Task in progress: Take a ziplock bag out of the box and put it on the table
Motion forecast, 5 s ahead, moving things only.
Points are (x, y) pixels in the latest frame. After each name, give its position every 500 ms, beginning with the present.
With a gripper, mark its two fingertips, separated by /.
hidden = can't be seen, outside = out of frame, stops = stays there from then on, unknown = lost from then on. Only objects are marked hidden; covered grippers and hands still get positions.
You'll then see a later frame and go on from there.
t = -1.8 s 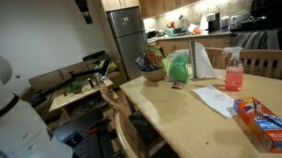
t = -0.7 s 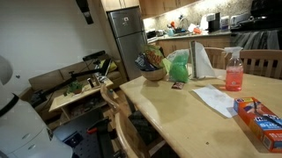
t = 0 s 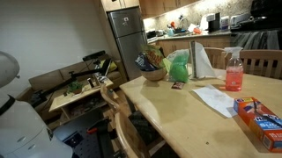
gripper: outside/(116, 0) outside outside outside (219, 9)/(199, 24) (227, 22)/(205, 33) (228, 33)/(202, 44) (237, 60)/(202, 65) (251, 73)/(212, 76) (255, 71)/(214, 74) (249, 74)/(211, 80)

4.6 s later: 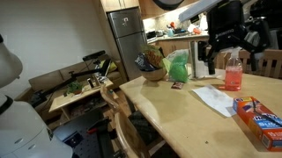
gripper: (255, 71)/(214, 74) (245, 77)/(208, 82) (232, 92)/(201, 93) (233, 102)/(203, 102) (230, 105)/(201, 104) (235, 117)/(207, 115) (242, 117)/(225, 117) (238, 116)/(237, 116) (238, 118)/(237, 118) (248, 121)/(247, 121) (256, 121)/(255, 121)

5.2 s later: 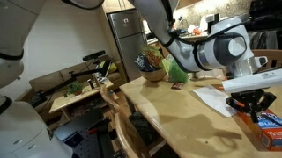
orange ziplock bag box: (260, 122) (260, 122) (260, 122) (260, 122) (260, 122) (262, 122) (263, 120) (261, 120) (256, 122) (253, 123) (253, 126)
gripper: (256, 121)/(256, 121) (256, 123)/(255, 123) (267, 125)/(266, 125) (267, 121)/(267, 121) (267, 122)/(267, 122) (269, 122)/(269, 122) (274, 120)/(274, 120) (269, 122)/(268, 122) (254, 119)/(253, 119) (250, 120)/(249, 120) (250, 125)/(250, 125)

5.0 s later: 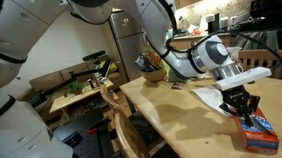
orange ziplock bag box: (253, 126) (253, 128) (254, 129) (254, 129) (255, 129) (257, 130) (258, 130) (260, 131) (260, 126) (261, 121) (264, 117)
gripper: (250, 125)/(250, 125) (251, 127)/(250, 127) (251, 126)/(251, 126) (252, 124)/(251, 124) (253, 127)/(253, 127) (256, 126)/(256, 126) (259, 124)/(259, 124) (263, 128)/(262, 128) (264, 124)/(263, 124) (268, 119)/(267, 119) (276, 117)/(276, 117)

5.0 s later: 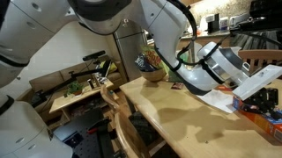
orange ziplock bag box: (264, 117) (263, 116) (258, 117) (257, 117) (262, 117) (262, 117) (261, 116) (257, 115) (254, 113) (257, 113) (258, 112)
gripper: (276, 117)/(276, 117) outside/(275, 120) outside/(268, 122) outside/(269, 125) (276, 122)/(275, 122) (280, 119)/(271, 123) outside/(266, 125) (278, 109)/(256, 120) (270, 109)/(254, 117) (264, 114)/(260, 116) (263, 114)/(263, 114)

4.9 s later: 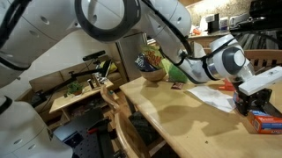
orange ziplock bag box: (258, 112) (259, 112) (260, 112) (254, 113) (247, 114) (241, 114) (240, 114) (241, 113) (243, 113) (244, 114) (250, 115)
gripper: (263, 114)/(263, 114) (265, 113)/(265, 113) (272, 109)/(264, 114) (278, 105)/(258, 115) (268, 109)/(245, 116) (263, 107)/(239, 112) (265, 107)/(240, 112) (266, 109)/(240, 111) (266, 105)/(240, 108) (267, 107)/(241, 109) (270, 112)/(247, 113)

